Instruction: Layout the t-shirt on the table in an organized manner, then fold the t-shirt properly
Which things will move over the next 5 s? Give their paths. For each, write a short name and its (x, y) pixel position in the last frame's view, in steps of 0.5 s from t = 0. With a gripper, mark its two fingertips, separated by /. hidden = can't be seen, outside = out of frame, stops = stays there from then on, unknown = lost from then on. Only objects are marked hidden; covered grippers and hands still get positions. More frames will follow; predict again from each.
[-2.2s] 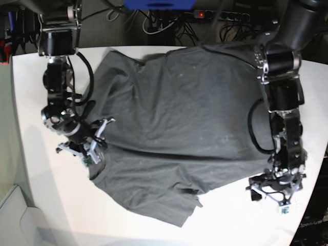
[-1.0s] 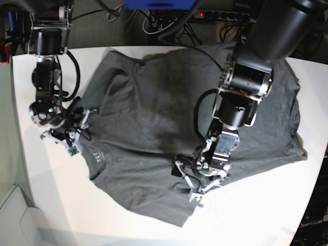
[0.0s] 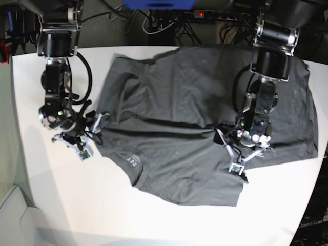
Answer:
dark grey t-shirt: (206, 120) (206, 120) (206, 120) (209, 118) (213, 114) (217, 111) (218, 110) (218, 110) (218, 110) (218, 110) (213, 116)
robot's left gripper: (247, 148)/(225, 140) (241, 189)/(217, 183) (224, 173)/(201, 168) (242, 156)/(220, 151) (251, 161)/(228, 154) (231, 197)/(208, 192) (213, 193)/(193, 180) (219, 182)/(197, 175) (211, 171)/(196, 167) (205, 168)/(204, 168) (199, 197)/(198, 197)
robot's right gripper: (101, 133)/(90, 139) (109, 140)/(98, 145) (103, 137)/(93, 142) (109, 136)/(98, 141) (126, 131)/(116, 138) (127, 131)/(126, 132) (126, 131)/(125, 132) (126, 131)/(125, 132) (126, 131)/(125, 132) (127, 131)/(126, 132) (121, 150)/(120, 151)

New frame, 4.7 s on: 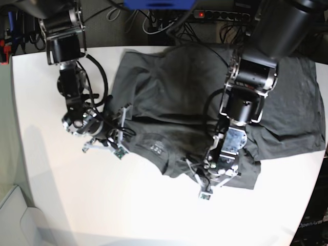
dark grey t-shirt: (218, 110) (209, 120) (182, 136) (153, 149) (144, 160) (153, 169) (157, 162) (162, 135) (167, 125) (170, 121) (174, 117)
robot's left gripper: (205, 172)/(204, 172) (197, 210)/(197, 210) (198, 229)/(197, 229) outside outside outside outside (234, 199)/(233, 199) (244, 146)/(243, 146) (246, 124)/(245, 124) (261, 119)/(261, 119)
robot's right gripper: (125, 133)/(124, 134) (114, 164)/(113, 164) (68, 204)/(67, 205) (49, 245)/outside outside outside (64, 224)/(62, 225) (85, 158)/(83, 159) (121, 101)/(120, 102) (127, 90)/(126, 91) (143, 68)/(142, 69)

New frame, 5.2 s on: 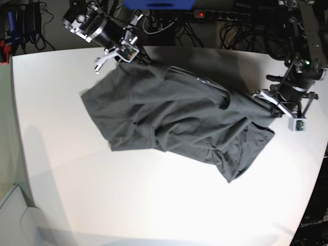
dark grey t-shirt: (176, 115) (189, 110) (196, 110) (198, 110) (198, 110) (199, 110) (199, 110) (207, 110) (221, 111) (262, 106) (264, 109)
robot's left gripper: (275, 116)/(274, 116) (294, 114)/(293, 114) (315, 112)/(290, 112) (258, 118)/(232, 118) (248, 108)/(224, 108) (257, 100)/(233, 106) (252, 104)/(233, 110) (253, 120)/(251, 121) (294, 128)/(292, 129) outside (324, 163)/(323, 164)
robot's right gripper: (150, 61)/(149, 62) (153, 55)/(151, 57) (139, 76)/(130, 85) (121, 114)/(112, 123) (120, 117)/(110, 127) (118, 117)/(109, 127) (116, 116)/(107, 126) (116, 117)/(107, 127) (116, 121)/(107, 130) (134, 121)/(125, 131) (174, 89)/(168, 101)

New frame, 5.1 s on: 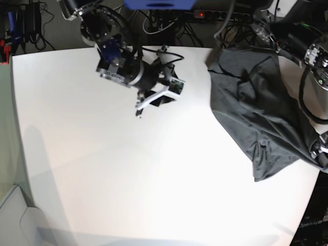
dark grey t-shirt: (262, 110) (262, 110) (262, 110) (262, 110) (261, 110) (206, 116) (191, 120) (197, 120) (202, 119) (208, 118) (211, 135)
robot's left gripper: (325, 163)/(324, 164) outside/(327, 164) (325, 156)/(323, 157) (314, 146)/(312, 147) (312, 140)/(311, 141) (282, 148)/(280, 149) (255, 167)/(254, 168) (277, 135)/(276, 135) (282, 108)/(281, 108) (286, 106)/(284, 107) (280, 127)/(279, 128)
robot's right gripper: (179, 85)/(174, 97) (193, 85)/(188, 96) (212, 93)/(207, 104) (220, 84)/(218, 95) (217, 89)/(217, 90) (144, 127)/(143, 128) (89, 168)/(89, 169) (146, 126)/(138, 140) (166, 145)/(158, 162) (167, 135)/(159, 149) (135, 165)/(134, 167)

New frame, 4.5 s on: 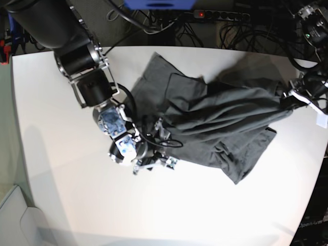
dark grey t-shirt: (208, 118) (211, 135) (217, 139) (230, 127) (237, 123) (242, 123) (234, 133) (228, 136) (232, 134) (243, 129) (241, 128)
robot's left gripper: (286, 106)/(284, 107) (280, 127)/(279, 128) (290, 138)/(288, 139) (320, 127)/(319, 127) (327, 128)/(326, 129) (323, 125)/(322, 125) (324, 126)/(322, 127) (315, 123)/(314, 123) (319, 119)/(317, 120) outside outside
robot's right gripper: (167, 135)/(159, 149) (135, 165)/(134, 167) (135, 165)/(134, 167) (152, 108)/(149, 123) (156, 117)/(151, 134) (170, 118)/(166, 133) (153, 144)/(153, 145) (115, 181)/(114, 182) (145, 165)/(136, 179) (160, 139)/(151, 153) (135, 120)/(131, 133)

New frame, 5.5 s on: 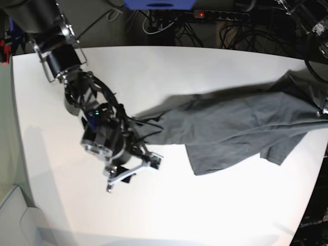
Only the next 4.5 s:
dark grey t-shirt: (241, 123) (238, 123) (235, 126) (227, 112) (224, 107) stops
robot's left gripper: outside outside (316, 109)/(314, 109) (317, 117)/(315, 118) stops
robot's right gripper: (136, 154)/(130, 170) (188, 145)/(183, 159) (194, 127)/(188, 140) (182, 92)/(179, 107) (177, 134)/(170, 148) (170, 140)/(162, 152) (179, 135)/(171, 148) (190, 128)/(182, 142) (189, 141)/(181, 155) (186, 132)/(178, 145)

